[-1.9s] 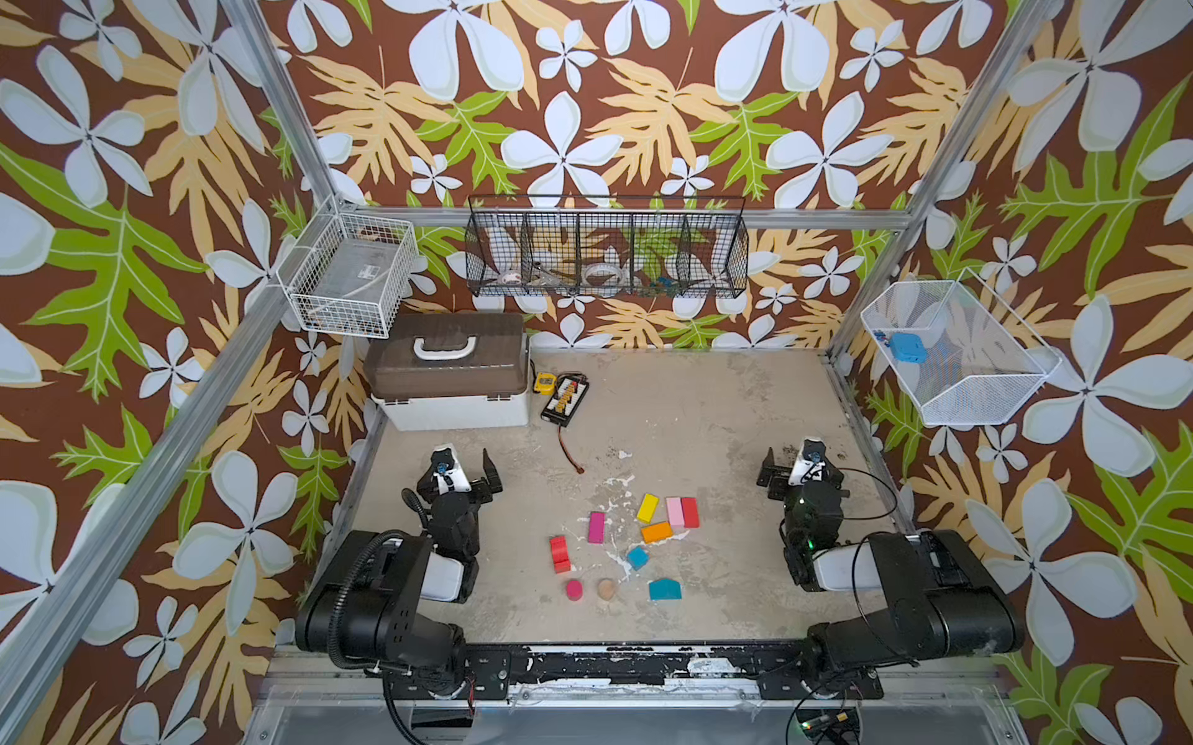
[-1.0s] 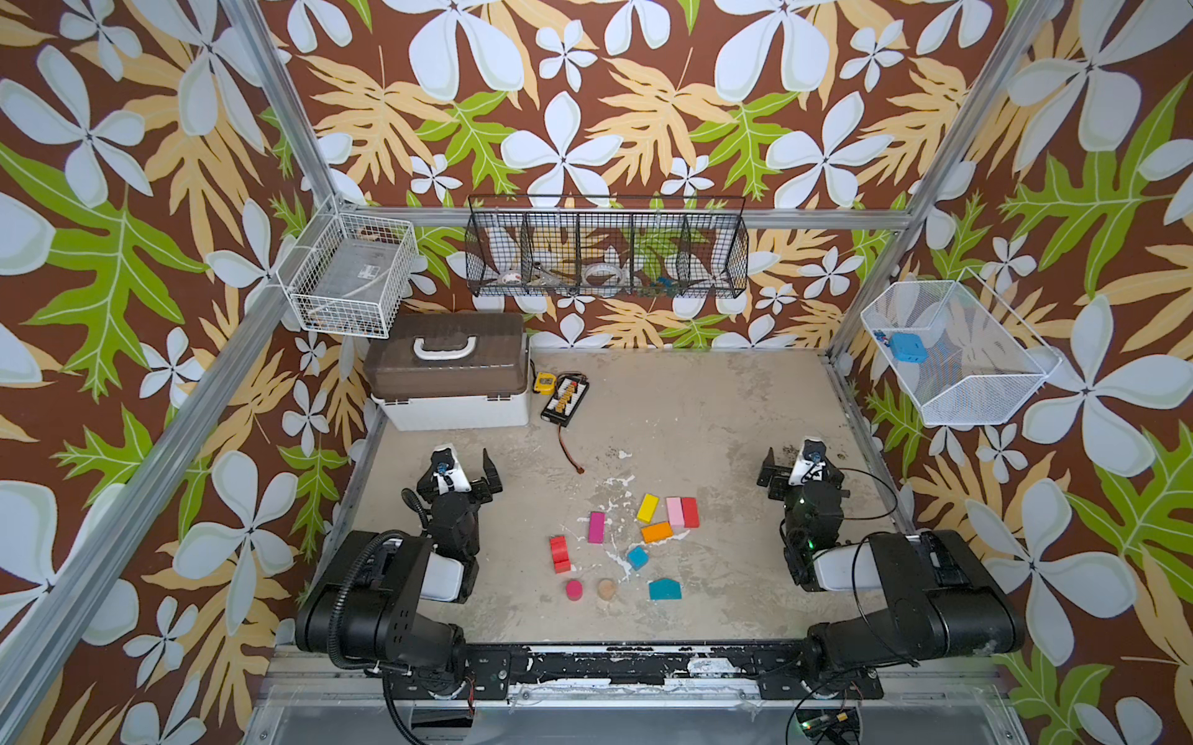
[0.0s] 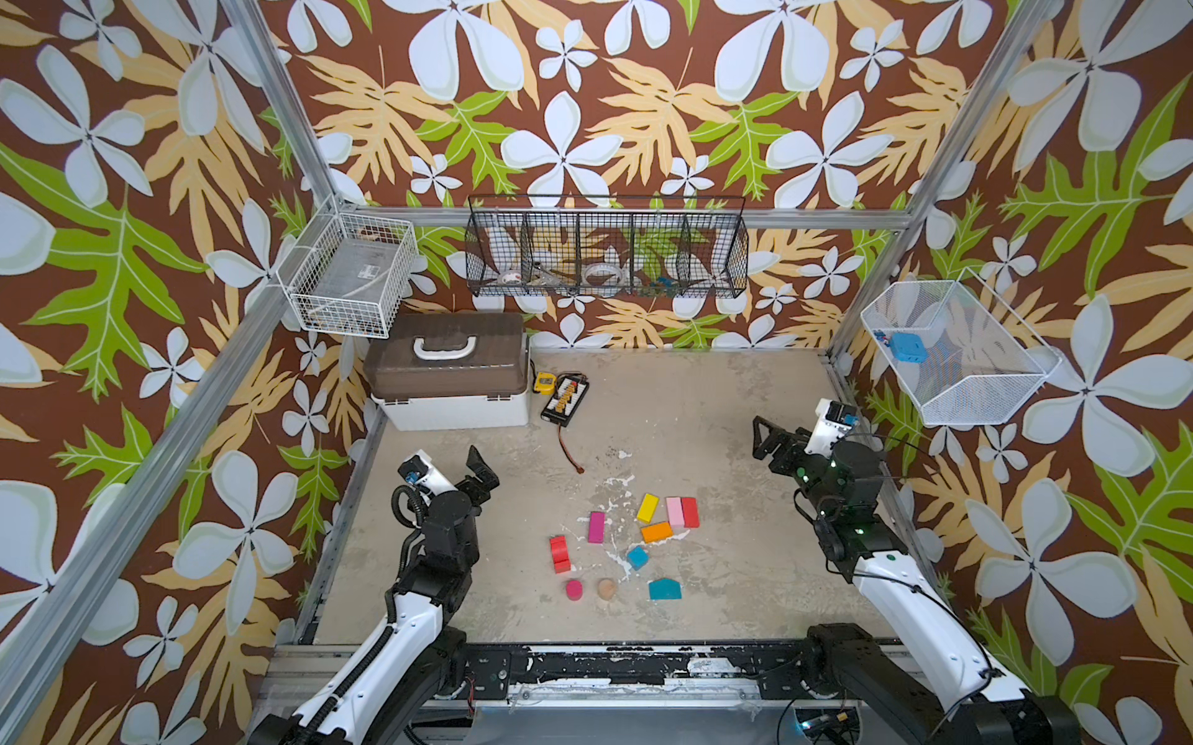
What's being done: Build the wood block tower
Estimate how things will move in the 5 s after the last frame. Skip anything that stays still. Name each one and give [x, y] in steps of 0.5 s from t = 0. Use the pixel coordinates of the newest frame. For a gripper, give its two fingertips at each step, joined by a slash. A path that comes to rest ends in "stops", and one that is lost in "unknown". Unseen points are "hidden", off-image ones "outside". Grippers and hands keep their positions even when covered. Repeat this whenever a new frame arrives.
robot's right gripper: [757, 419]/[796, 429] [717, 443]/[743, 452] [686, 498]/[708, 500] [689, 508]/[708, 509] [662, 519]/[683, 517] [645, 532]/[676, 528] [632, 538]/[664, 531] [644, 535]/[669, 531] [683, 540]/[709, 539] [695, 515]/[720, 518] [706, 486]/[731, 492]

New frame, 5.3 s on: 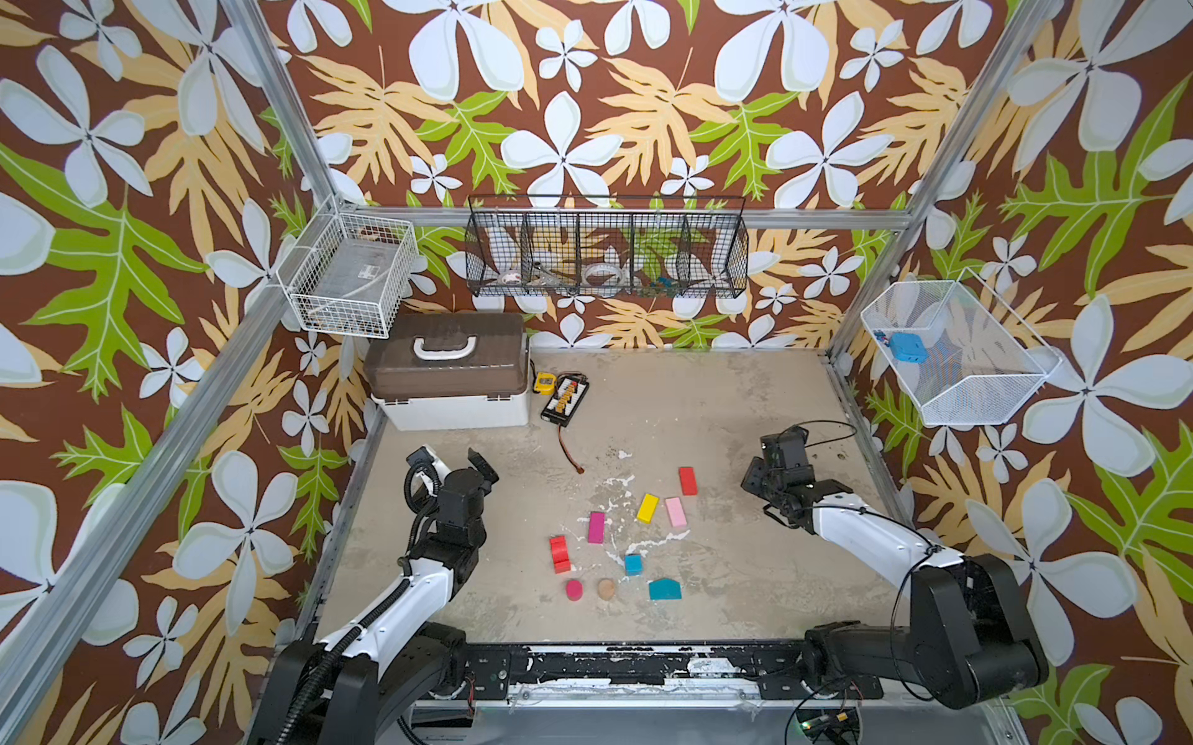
robot's right gripper: [750, 472]/[774, 483] [759, 463]/[783, 473] [756, 478]/[780, 488] [720, 462]/[743, 466] [713, 464]/[745, 469] [707, 464]/[751, 469] [661, 476]/[697, 474] [675, 490]/[704, 488] [702, 490]/[727, 492] [704, 489]/[738, 494] [685, 473]/[728, 484]

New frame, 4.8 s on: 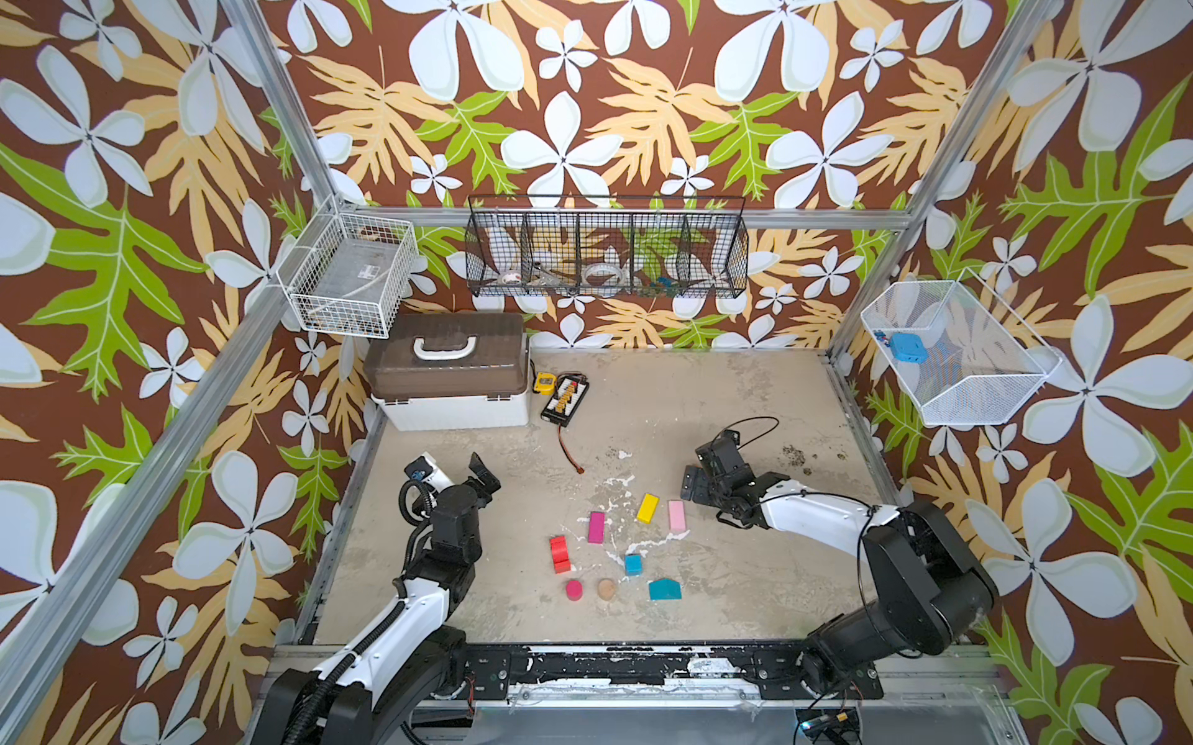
robot's right gripper: [689, 481]/[732, 490] [689, 475]/[731, 487] [701, 478]/[739, 488] [701, 480]/[736, 487] [704, 481]/[740, 488] [711, 483]/[741, 489] [714, 484]/[743, 490] [715, 484]/[745, 490] [715, 483]/[745, 489] [714, 482]/[744, 488] [688, 453]/[732, 463]

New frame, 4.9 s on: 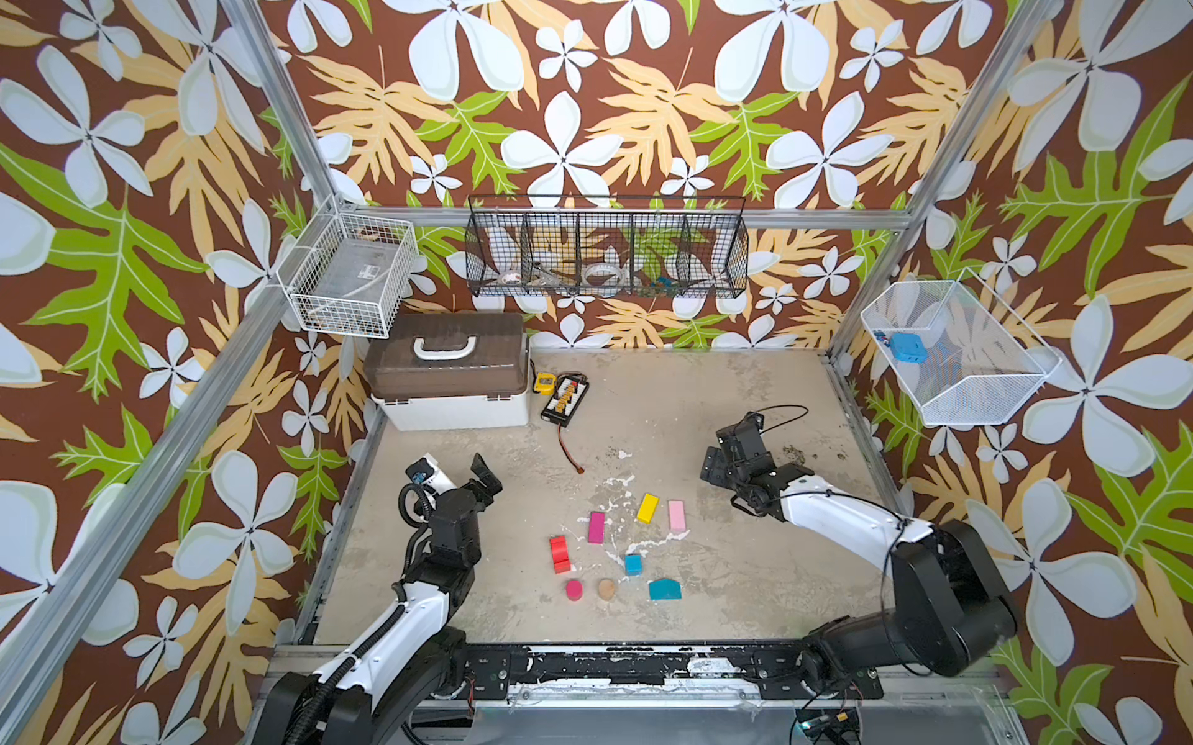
robot's left gripper: [437, 482]/[478, 456] [448, 478]/[490, 458] [451, 477]/[493, 458] [453, 477]/[495, 459] [454, 474]/[496, 454] [455, 475]/[497, 456] [469, 471]/[512, 460] [474, 471]/[517, 462] [476, 470]/[519, 461] [487, 468]/[530, 463] [497, 465]/[542, 464]
robot's right gripper: [709, 460]/[747, 471] [665, 450]/[710, 462] [672, 474]/[720, 481] [655, 493]/[692, 489] [647, 498]/[678, 492] [672, 522]/[701, 520] [665, 518]/[688, 517] [672, 518]/[689, 518] [687, 497]/[700, 497] [747, 474]/[759, 477] [751, 482]/[763, 485]

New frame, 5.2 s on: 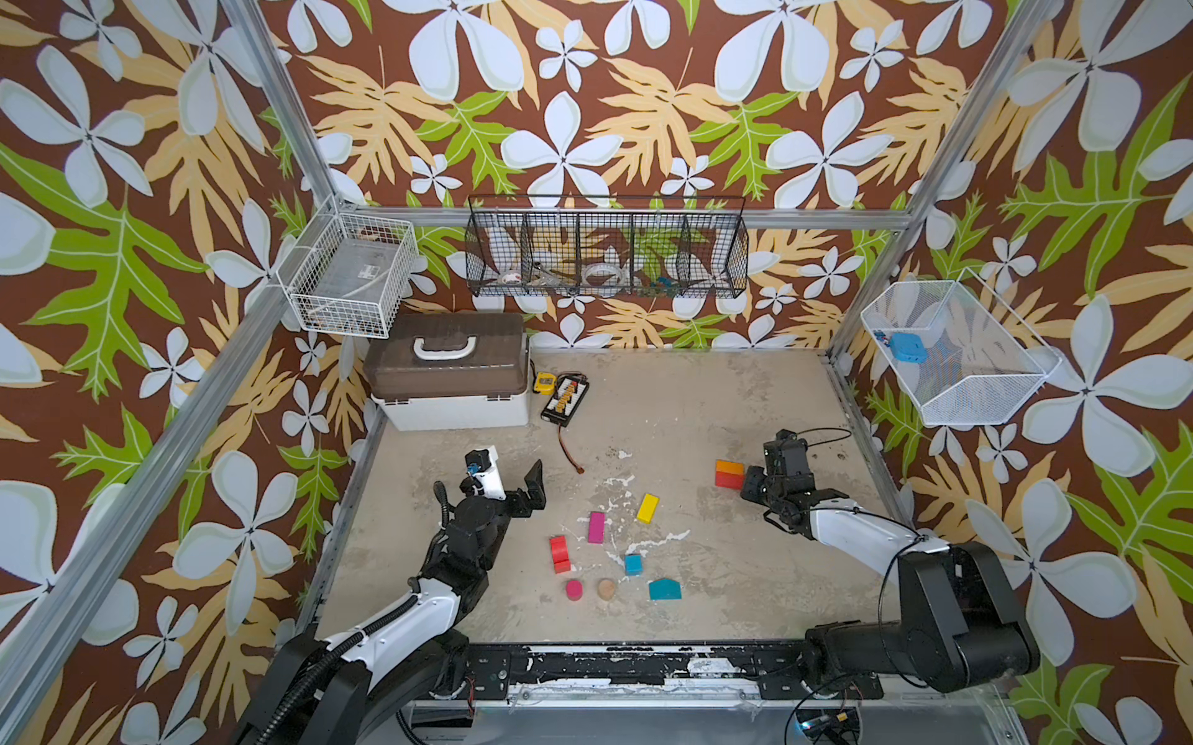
robot's left gripper: [494, 464]/[540, 463] [492, 465]/[538, 463] [492, 465]/[537, 464] [492, 466]/[538, 464] [492, 466]/[538, 464] [492, 465]/[538, 463] [492, 465]/[538, 463] [492, 465]/[538, 463] [492, 465]/[538, 463] [491, 453]/[536, 445] [498, 463]/[529, 435]
robot's right gripper: [750, 479]/[761, 483] [744, 476]/[756, 479] [737, 468]/[748, 471] [734, 470]/[745, 472] [730, 472]/[744, 475] [729, 473]/[744, 477] [728, 472]/[747, 477] [724, 474]/[747, 480] [722, 474]/[744, 480] [722, 467]/[750, 474] [694, 458]/[727, 460]

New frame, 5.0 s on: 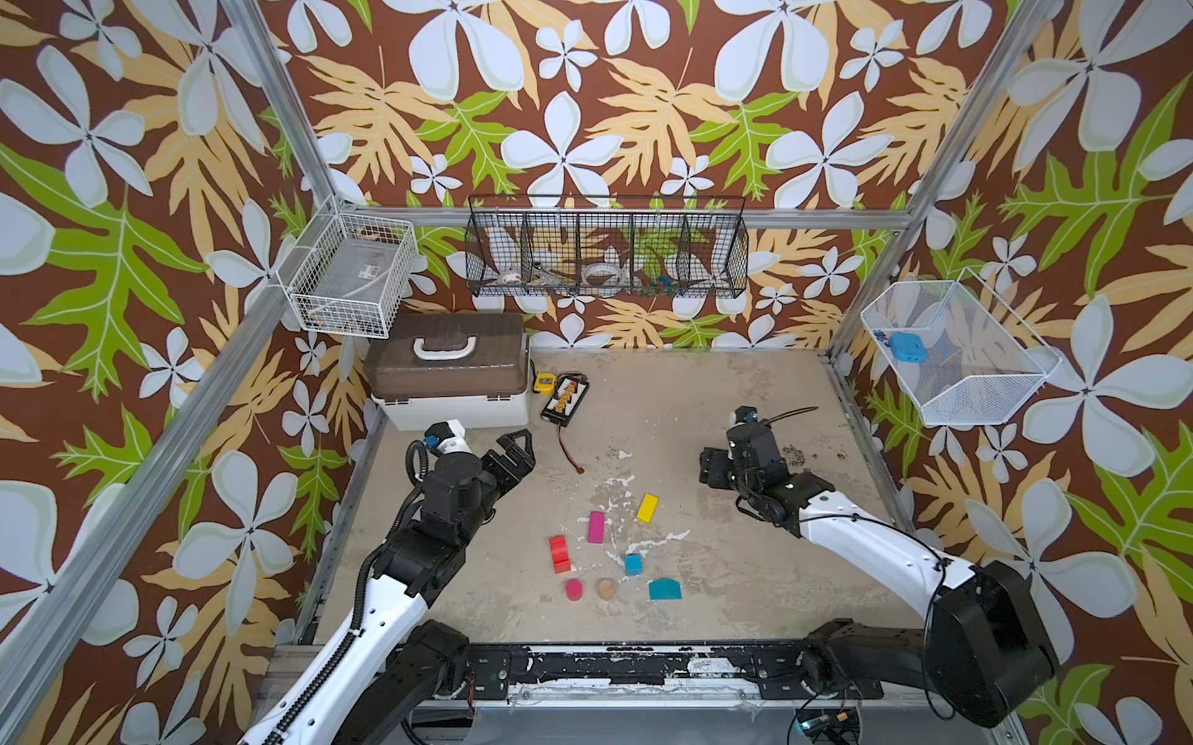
robot's left gripper: [497, 461]/[529, 433] [492, 472]/[522, 441] [523, 483]/[554, 452] [507, 472]/[541, 444] [530, 492]/[558, 474] [536, 475]/[566, 460] stops
robot's right gripper: [701, 457]/[734, 461] [629, 475]/[655, 472] [636, 493]/[667, 489] [628, 502]/[655, 497] [648, 507]/[675, 503] [637, 521]/[675, 513] [633, 532]/[676, 517] [650, 521]/[685, 512] [656, 521]/[691, 516] [654, 523]/[686, 517] [667, 521]/[689, 517]

